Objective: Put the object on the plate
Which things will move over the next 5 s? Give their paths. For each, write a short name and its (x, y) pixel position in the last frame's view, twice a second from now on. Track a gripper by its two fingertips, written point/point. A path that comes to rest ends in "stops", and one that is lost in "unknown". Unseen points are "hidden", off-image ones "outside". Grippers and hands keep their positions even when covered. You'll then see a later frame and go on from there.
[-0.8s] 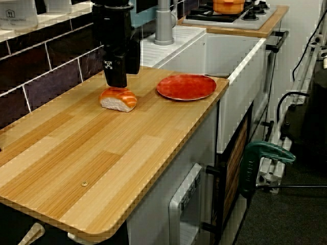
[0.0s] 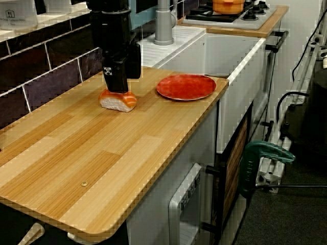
salmon sushi toy: (118, 100) (118, 99) (119, 98) (116, 96) (113, 82) (113, 50) (129, 31) (161, 37) (193, 42) (191, 53) (190, 64)
black robot gripper: (119, 91)/(132, 77) (118, 99)/(131, 84) (118, 107)/(129, 91) (115, 109)/(125, 95) (112, 96)/(121, 83) (113, 64)/(121, 52) (129, 45)/(137, 34) (160, 50)/(167, 38) (191, 55)/(198, 43) (190, 65)/(197, 54) (189, 76)/(197, 64)

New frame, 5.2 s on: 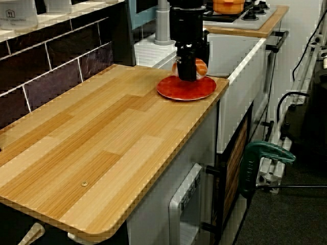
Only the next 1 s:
salmon sushi toy: (190, 69) (192, 75) (194, 82)
black robot gripper: (188, 80)/(196, 68) (185, 85)/(196, 73) (182, 90)/(197, 77)

